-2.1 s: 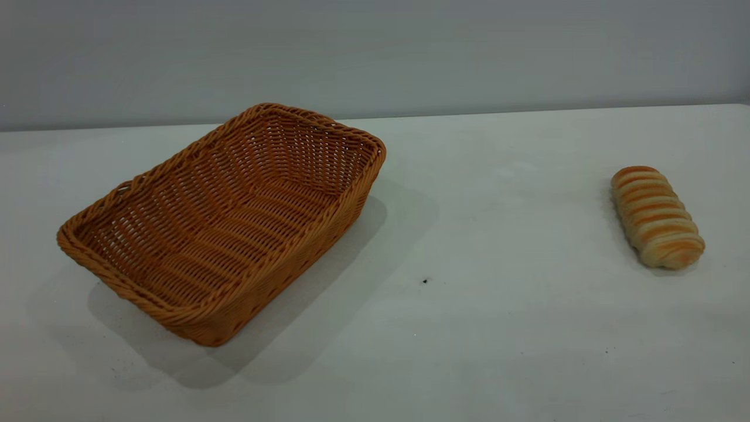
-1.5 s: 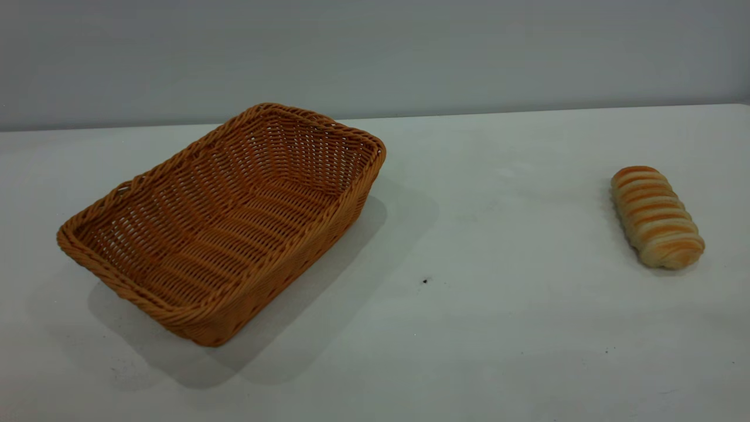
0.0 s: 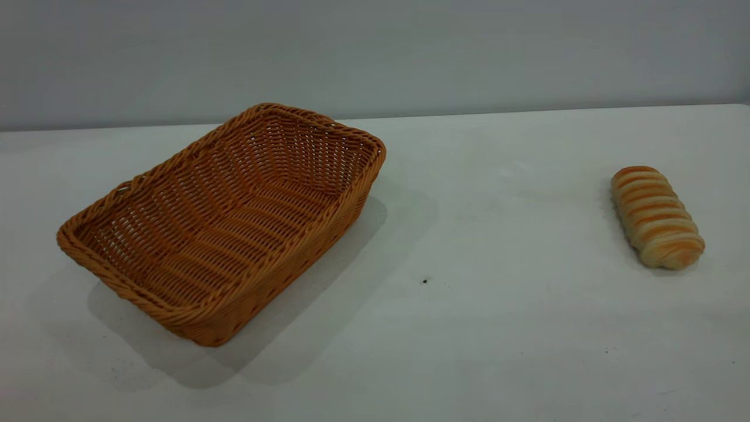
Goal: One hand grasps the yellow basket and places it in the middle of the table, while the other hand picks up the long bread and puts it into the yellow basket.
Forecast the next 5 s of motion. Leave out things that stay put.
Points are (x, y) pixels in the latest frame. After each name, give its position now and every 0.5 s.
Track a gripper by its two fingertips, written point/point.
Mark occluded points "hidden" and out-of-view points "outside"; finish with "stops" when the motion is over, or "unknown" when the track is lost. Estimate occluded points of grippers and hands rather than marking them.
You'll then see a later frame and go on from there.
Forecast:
orange-brown wicker basket: (225, 224) (225, 224) (225, 224) (225, 224) (225, 224) (225, 224) (225, 224) (235, 226) (269, 230) (303, 230) (345, 243)
robot's left gripper: outside outside outside outside (20, 221)/(89, 192) (58, 251)/(124, 223) (60, 285)/(126, 258) (83, 303)/(140, 279) (115, 287)/(126, 282) (152, 228)/(163, 224) (208, 234)/(218, 232)

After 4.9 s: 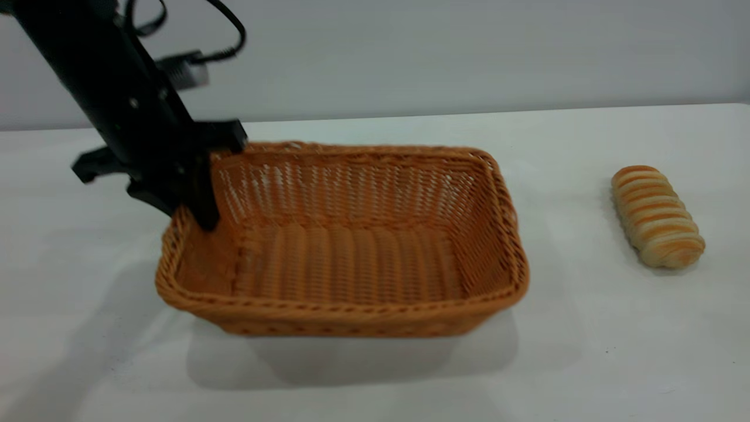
orange-brown wicker basket: (343, 240) (354, 260) stops
long striped bread: (657, 217) (657, 217) (657, 217) (657, 217) (657, 217) (657, 217) (657, 217) (657, 217) (657, 217) (665, 204) (594, 181)
robot's left gripper: (200, 222)/(211, 220) (214, 251)/(225, 250) (189, 244)/(239, 240) (163, 182)/(212, 183) (149, 141)/(200, 143) (141, 120)/(194, 121) (114, 78)/(171, 78) (97, 36)/(156, 32) (89, 23)/(149, 18) stops
robot's right gripper: outside outside outside outside (678, 146)/(746, 135) (631, 190)/(687, 187) (642, 189)/(694, 182) (627, 215)/(677, 211) (639, 226)/(663, 223) (663, 219)/(666, 219) (676, 110)/(678, 109)

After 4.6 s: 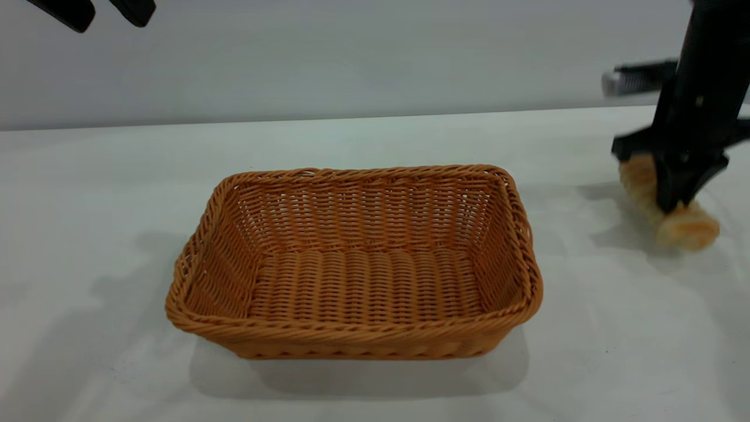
long striped bread: (667, 200) (566, 174) (466, 148) (418, 191) (412, 255) (412, 284) stops
robot's left gripper: (87, 19)/(148, 15) (87, 19)/(148, 15) (87, 19)/(148, 15) outside outside outside outside outside outside outside outside
robot's right gripper: (670, 201)/(673, 200) (646, 87)/(649, 86) (478, 123)/(481, 122) (423, 200)/(426, 199) (399, 234)/(430, 216) (403, 166)/(440, 141) outside outside outside outside outside

